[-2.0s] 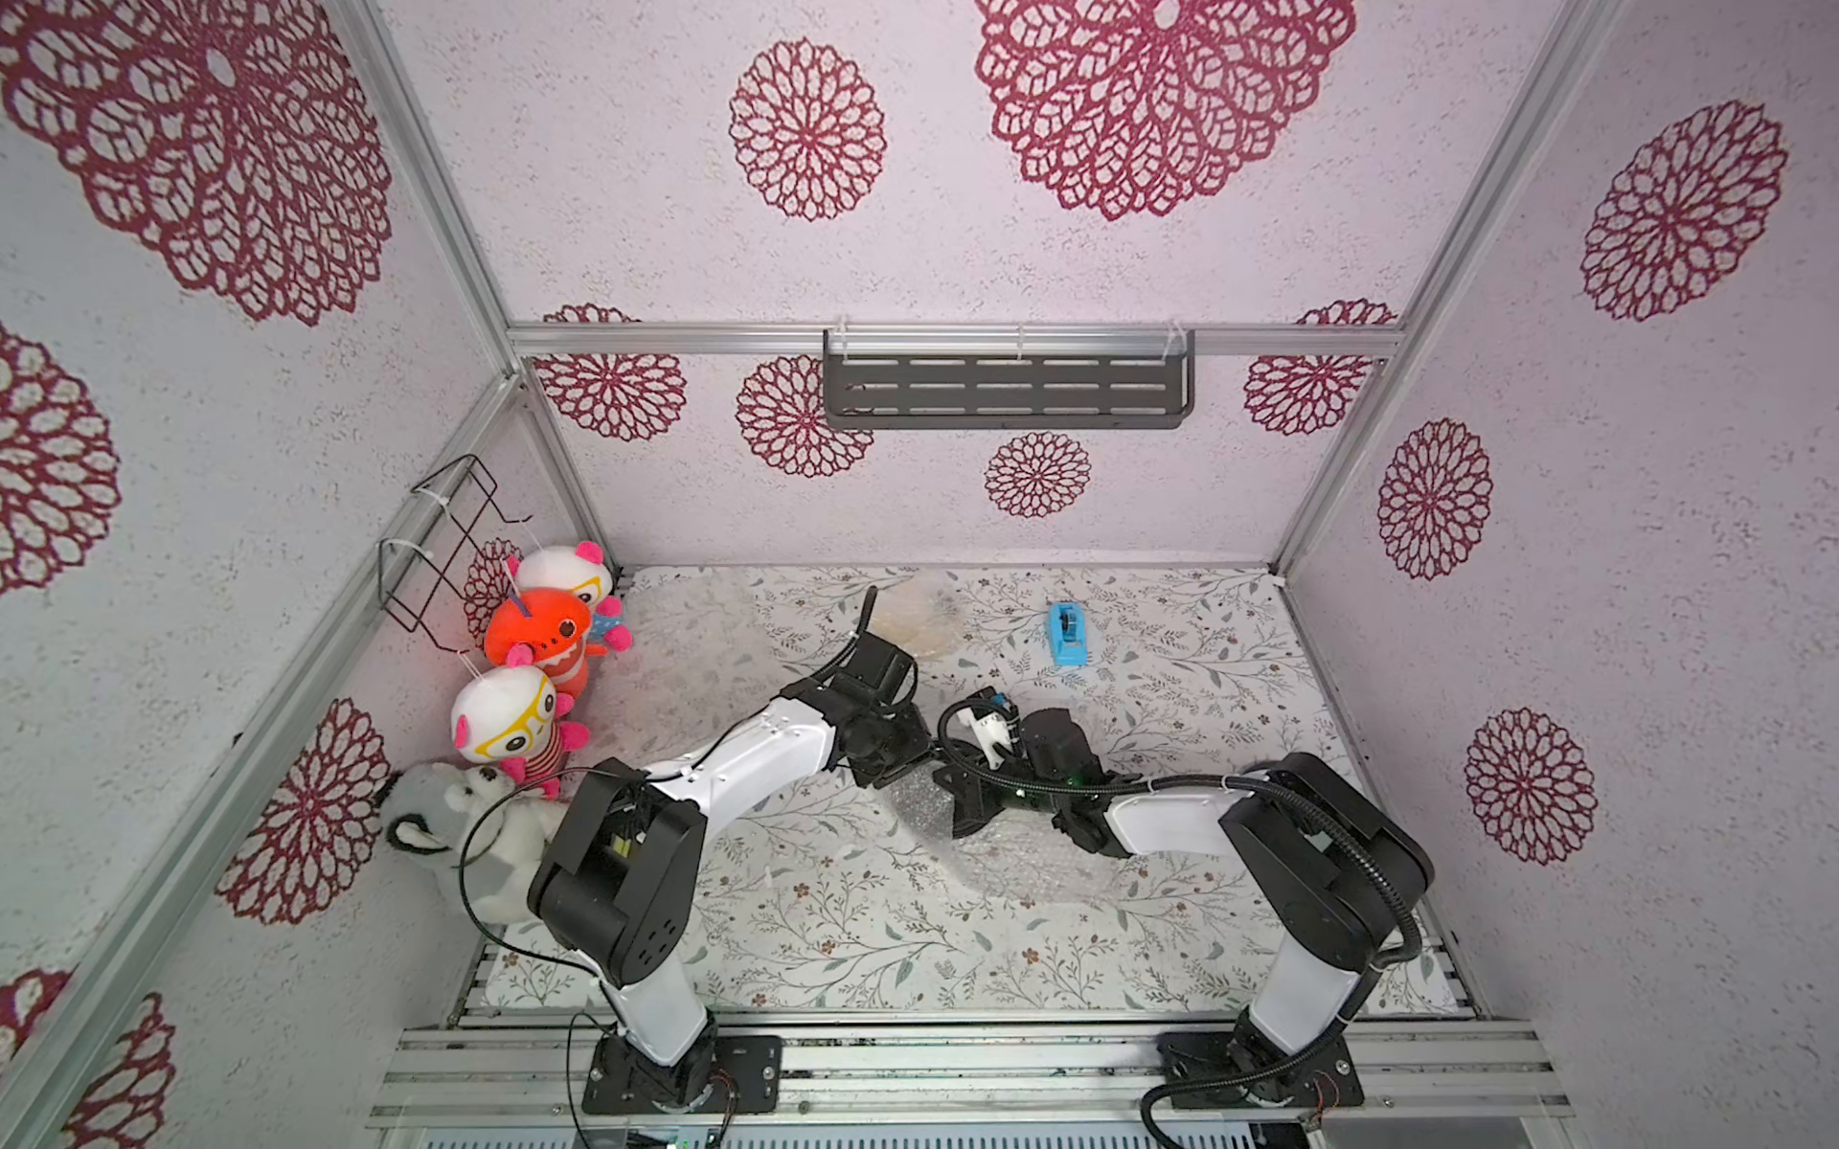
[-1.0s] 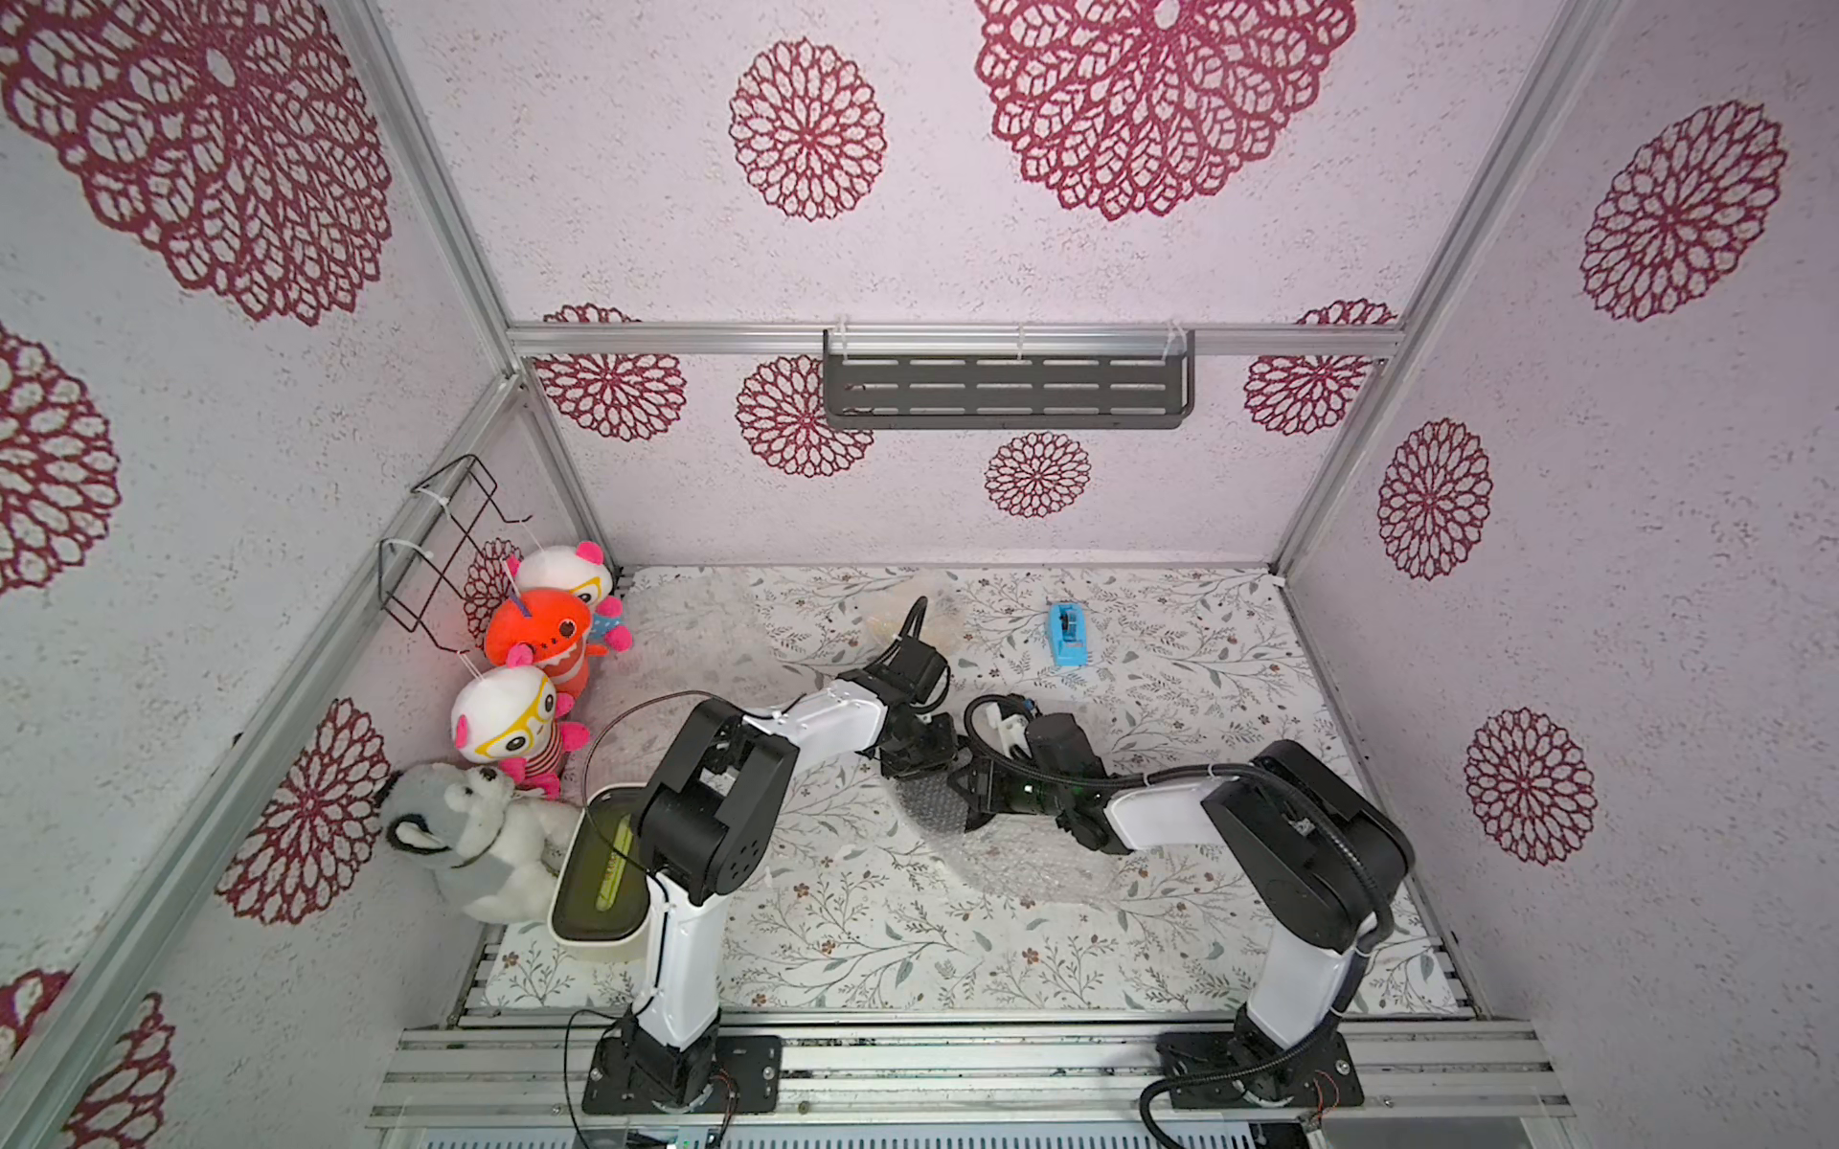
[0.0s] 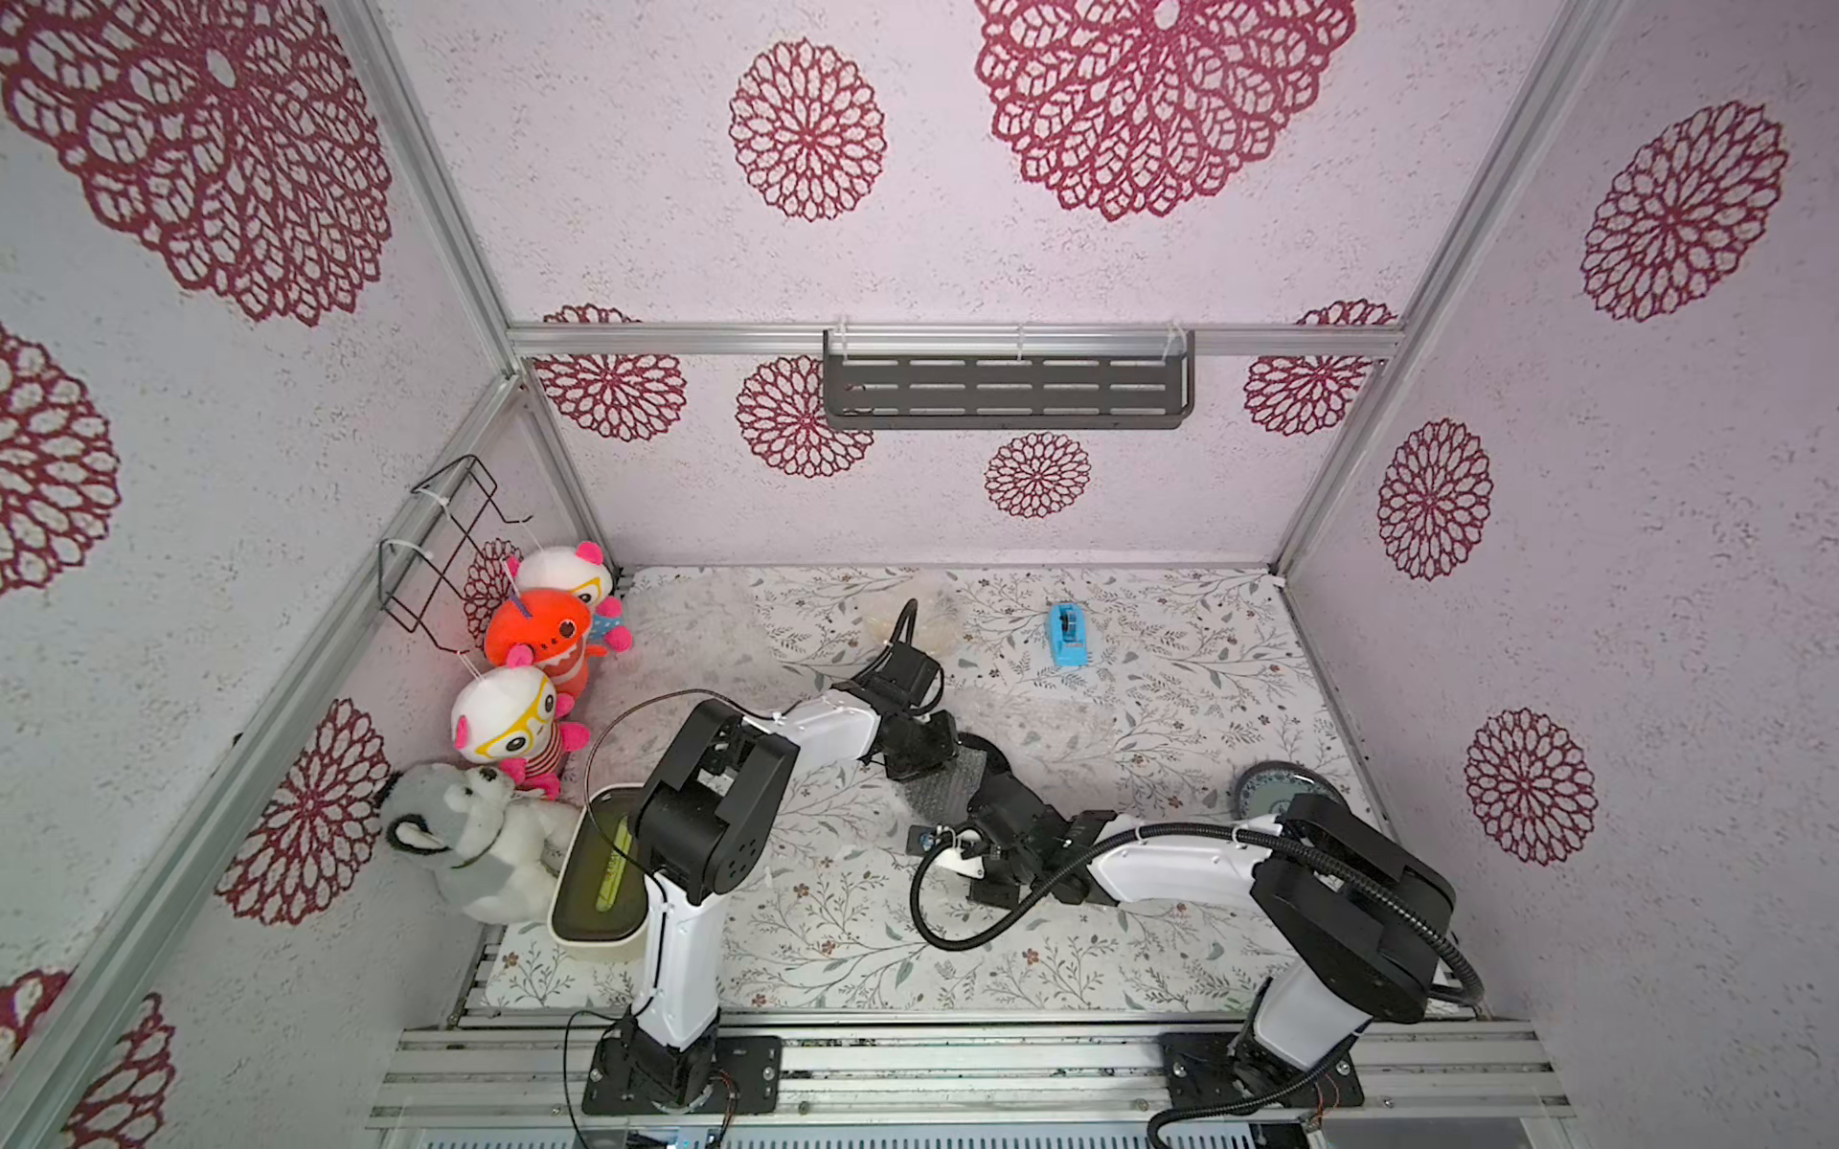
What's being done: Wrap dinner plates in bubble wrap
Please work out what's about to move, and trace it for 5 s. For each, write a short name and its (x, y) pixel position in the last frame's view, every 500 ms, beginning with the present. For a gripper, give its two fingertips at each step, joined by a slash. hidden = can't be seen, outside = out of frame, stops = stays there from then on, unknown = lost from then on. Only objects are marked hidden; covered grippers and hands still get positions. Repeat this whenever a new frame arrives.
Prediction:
robot's right gripper: (955, 865)/(955, 862) (989, 908)/(990, 867) (986, 865)/(986, 862) (970, 791)/(970, 789) (962, 793)/(962, 791) (975, 795)/(975, 792) (975, 793)/(975, 791) (976, 782)/(982, 759) (1088, 796)/(1129, 809) (1077, 807)/(1083, 811) (1081, 755)/(1111, 763)

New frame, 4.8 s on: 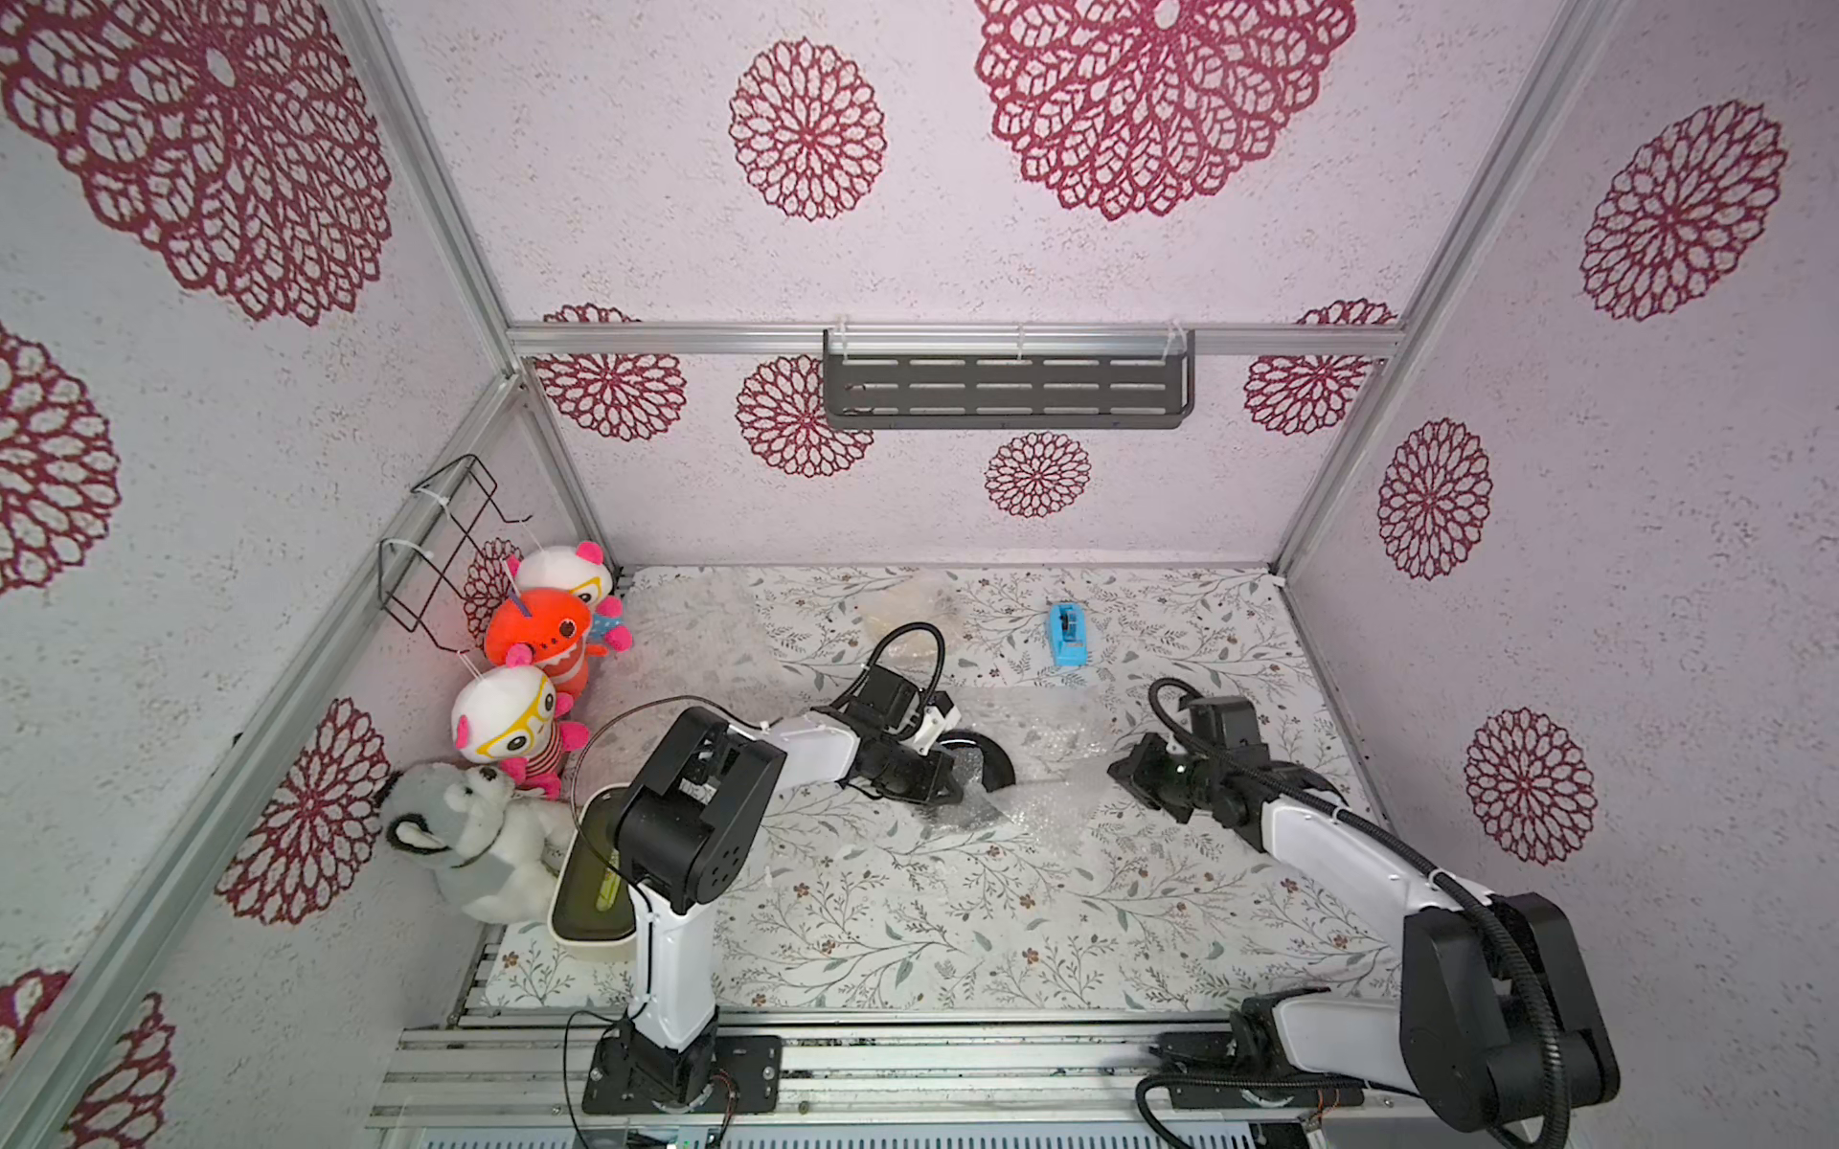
robot's right gripper: (1109, 772)/(1111, 773) (1030, 852)/(1063, 821) (1044, 856)/(1055, 835) (1074, 798)/(1075, 796) (1062, 759)/(1076, 730) (1041, 866)/(1062, 816) (1066, 826)/(1067, 823) (1068, 755)/(1069, 753) (1096, 736)/(1125, 711) (1089, 775)/(1127, 793) (1056, 715)/(1058, 715)

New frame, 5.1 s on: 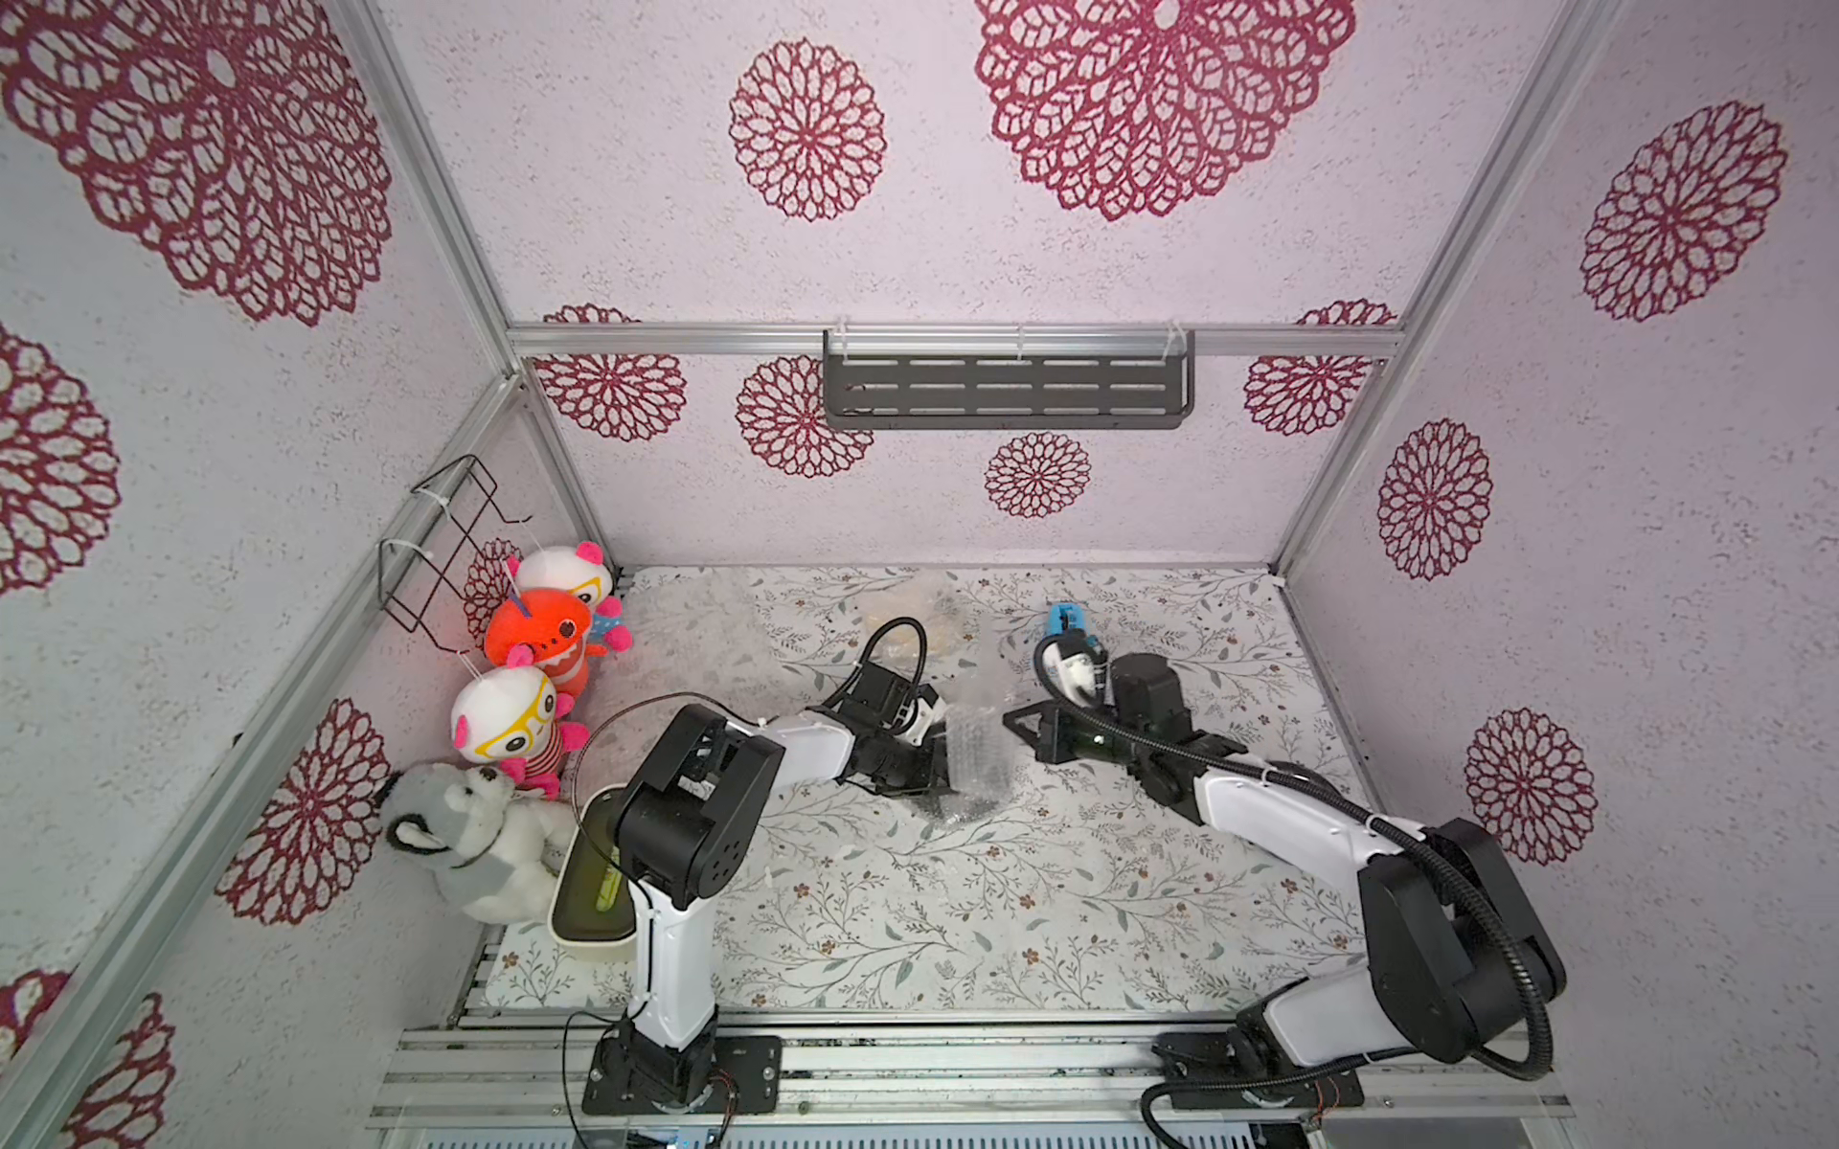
clear bubble wrap sheet: (965, 758) (960, 766) (983, 744) (1014, 735) (1014, 735) (985, 751) (963, 764) (963, 764) (972, 753) (972, 747) (954, 768)
robot's left gripper: (954, 787)/(955, 787) (948, 784)/(952, 784) (939, 779)/(940, 778) (941, 778)/(941, 778) (942, 778)/(942, 778) (945, 779)/(948, 778) (937, 777)/(958, 776) (971, 754)/(987, 754) (976, 761)/(977, 760) stops
robot's right gripper: (1007, 718)/(1008, 718) (966, 794)/(968, 794) (1050, 717)/(1052, 717) (1128, 773)/(1159, 786) (1083, 840)/(1097, 843) (998, 753)/(1004, 753) (979, 758)/(985, 758) (978, 758)/(982, 759) (985, 743)/(1003, 749) (1032, 735)/(1056, 743) (972, 756)/(973, 755)

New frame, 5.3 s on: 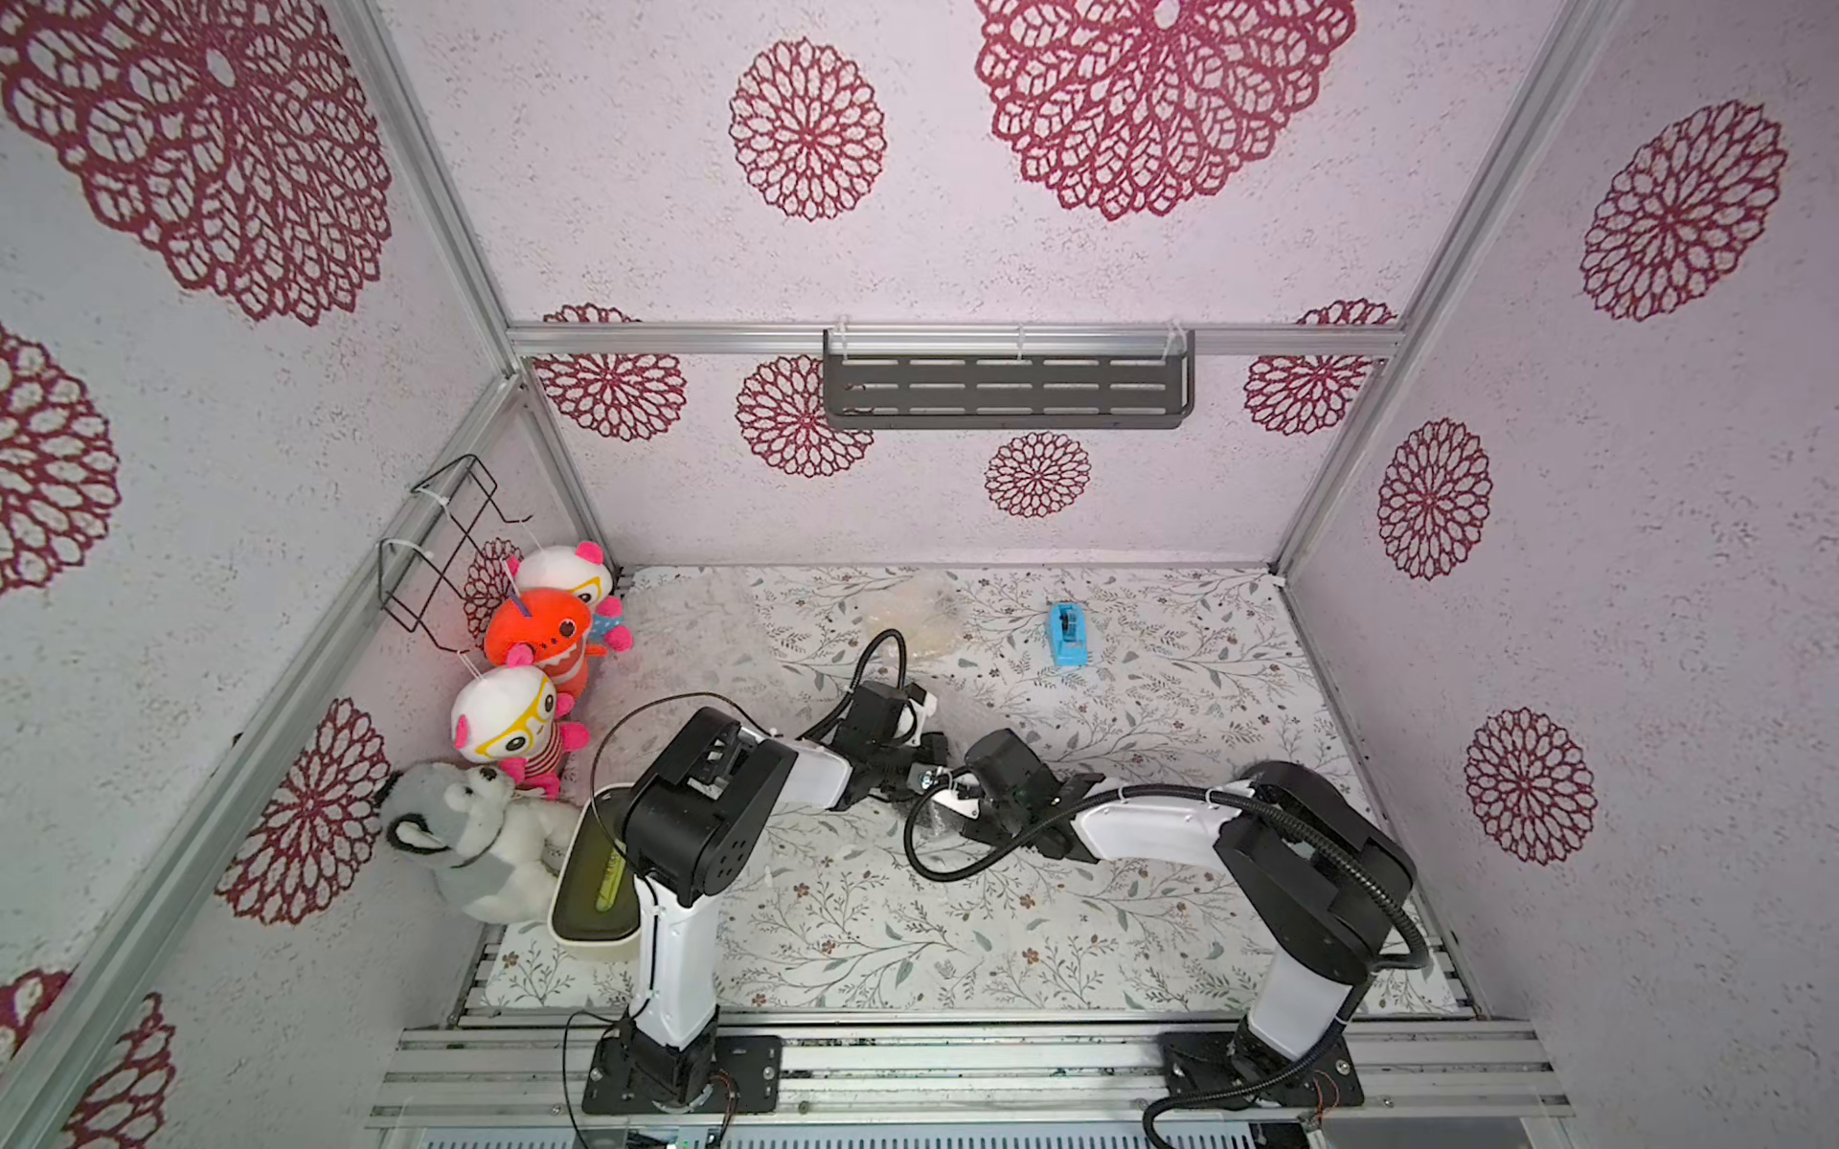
black plate: (937, 787) (887, 794) (899, 792) (928, 789) (907, 792) (886, 796) (868, 800) (847, 808) (838, 815) (865, 806) (867, 807)
clear bubble wrap sheet: (942, 781) (893, 783) (906, 777) (938, 771) (919, 773) (899, 774) (882, 779) (861, 791) (852, 797) (877, 786) (873, 792)
robot's left gripper: (966, 777)/(967, 776) (875, 786)/(903, 774) (894, 793)/(895, 792) (943, 782)/(944, 782) (875, 802)/(886, 798) (871, 795)/(871, 795) (883, 794)/(884, 794) (826, 813)/(849, 803) (837, 811)/(838, 811) (880, 792)/(881, 792) (822, 747)/(846, 730)
robot's right gripper: (961, 797)/(962, 794) (898, 806)/(898, 803) (934, 807)/(935, 804) (943, 802)/(943, 799) (897, 815)/(897, 812) (919, 808)/(919, 806) (896, 810)/(897, 807) (867, 819)/(868, 816) (884, 828)/(884, 825) (903, 821)/(903, 819) (902, 819)/(902, 817)

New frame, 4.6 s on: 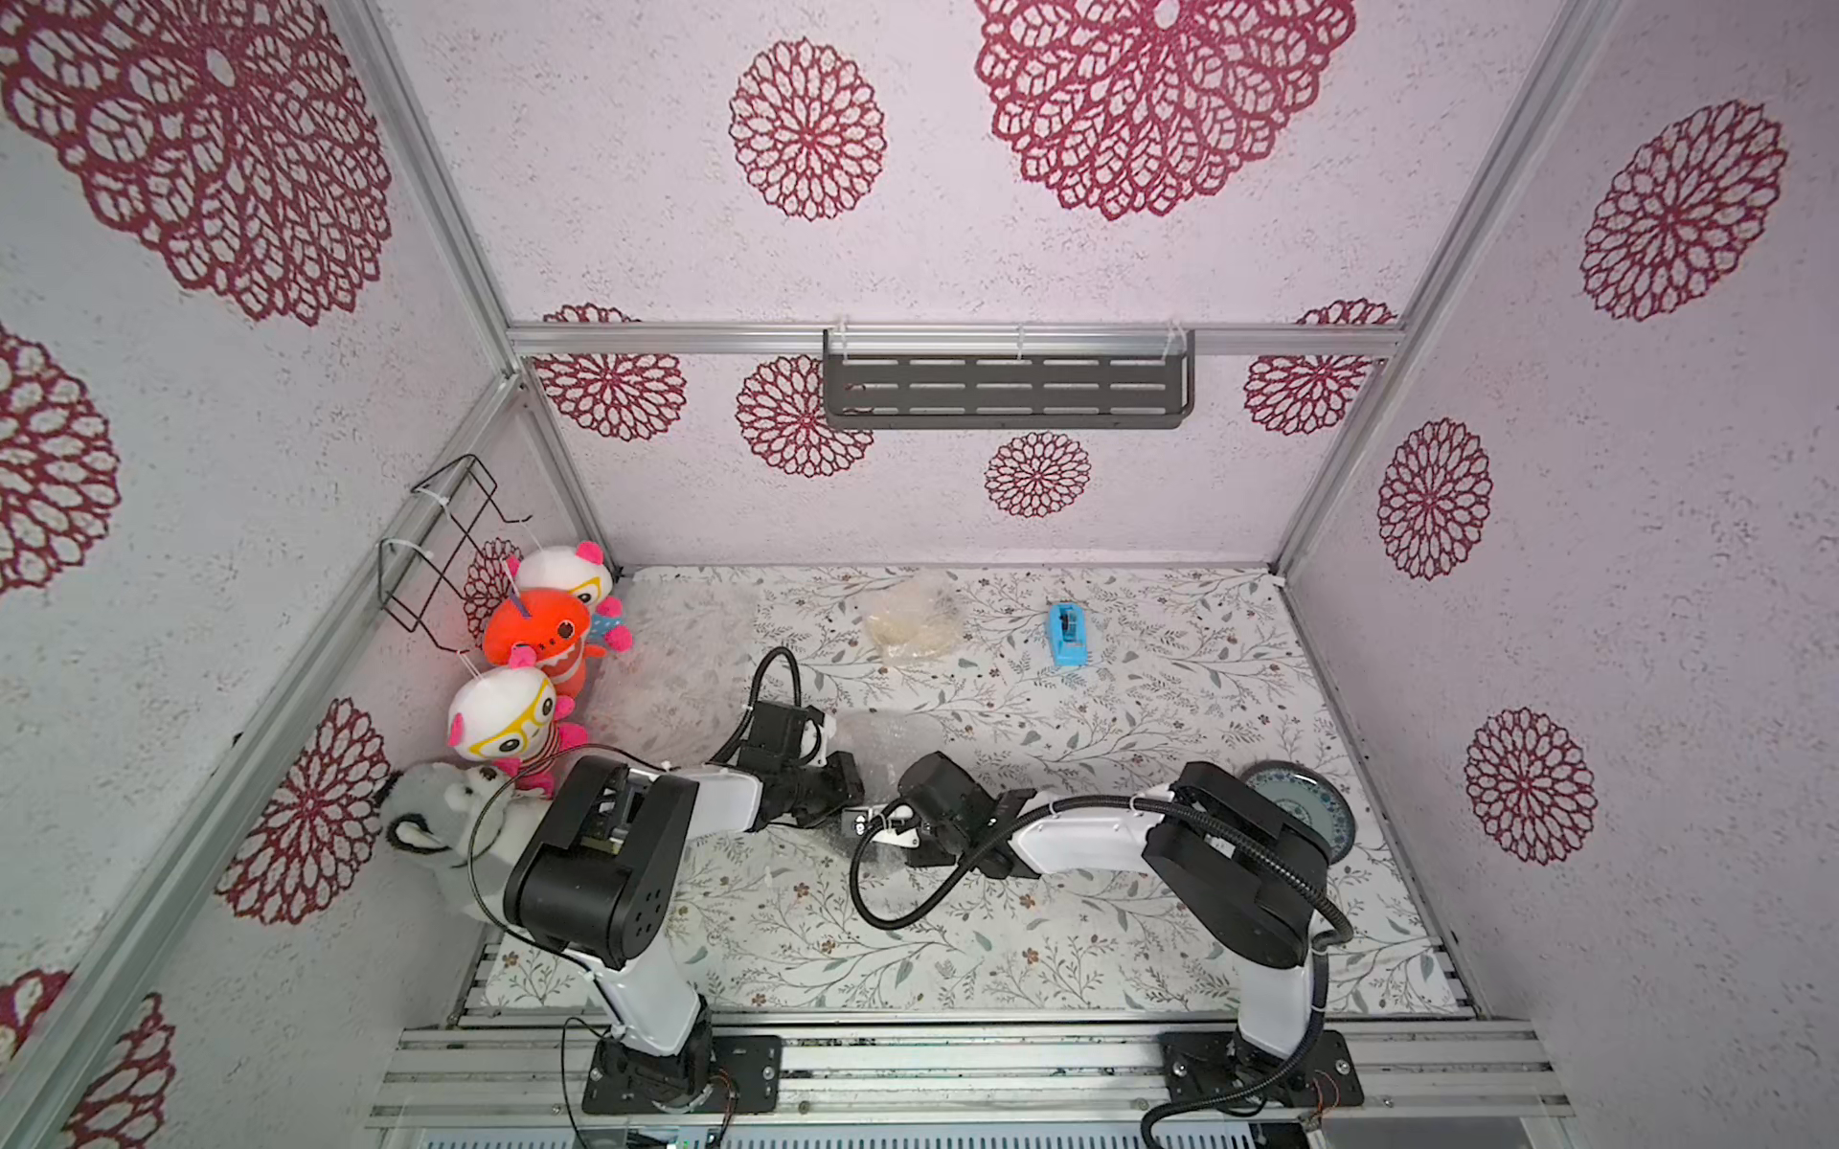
black plate: (871, 804) (866, 807) (862, 810) (868, 824) (875, 840) (909, 831) (935, 822) (939, 819) (942, 816) (933, 815) (916, 811)
clear bubble wrap sheet: (882, 784) (871, 794) (862, 803) (870, 816) (878, 829) (910, 815) (935, 806) (939, 808) (942, 804) (933, 800) (916, 790)
robot's left gripper: (874, 794)/(876, 792) (814, 737)/(857, 710) (864, 759)/(929, 742) (829, 821)/(830, 820) (845, 818)/(846, 817) (870, 788)/(874, 786) (958, 753)/(964, 751) (954, 805)/(954, 805) (954, 803)/(955, 803) (933, 810)/(943, 804) (921, 799)/(922, 799)
robot's right gripper: (900, 823)/(900, 820) (902, 819)/(902, 817) (901, 817)/(900, 815) (906, 848)/(909, 797) (885, 806)/(900, 783) (916, 804)/(918, 803) (987, 792)/(989, 792) (981, 763)/(1004, 765) (953, 767)/(954, 765) (939, 788)/(939, 786) (955, 793)/(955, 790)

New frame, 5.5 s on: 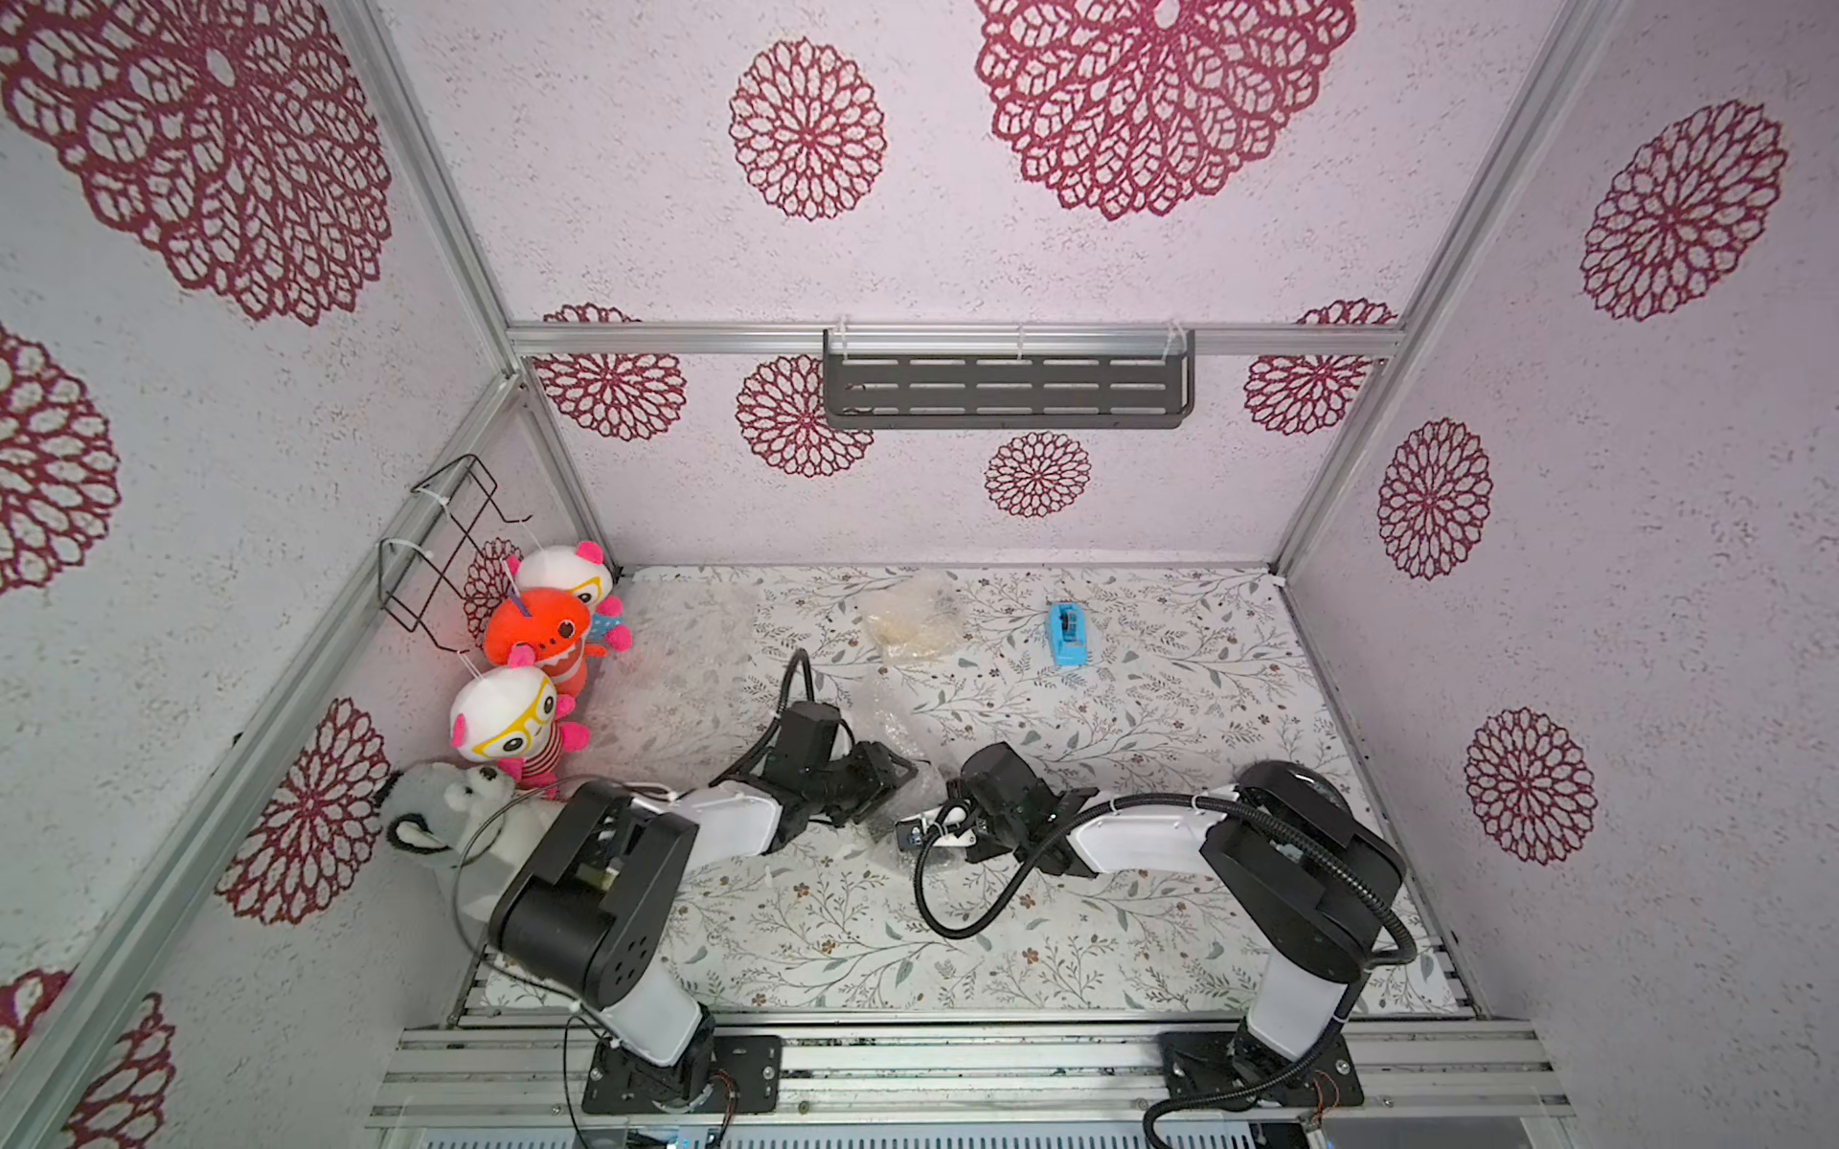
clear bubble wrap sheet: (905, 784) (911, 794) (911, 794) (916, 805) (925, 816) stops
robot's left gripper: (895, 789)/(915, 769) (837, 708)/(882, 694) (895, 711)/(896, 711) (938, 777)/(939, 777) (947, 792)/(948, 792) (949, 791)/(950, 791) (950, 791)/(951, 791) (933, 799)/(948, 804) (916, 830)/(917, 830) (911, 826)/(918, 824) (930, 751)/(938, 748)
robot's right gripper: (949, 813)/(948, 810) (948, 809)/(948, 806) (948, 809)/(948, 807) (947, 804)/(946, 801) (971, 808)/(977, 771) (975, 774)/(1000, 749) (938, 767)/(955, 758) (942, 766)/(943, 766) (933, 780)/(934, 778) (951, 875)/(950, 872) (948, 872)/(948, 870)

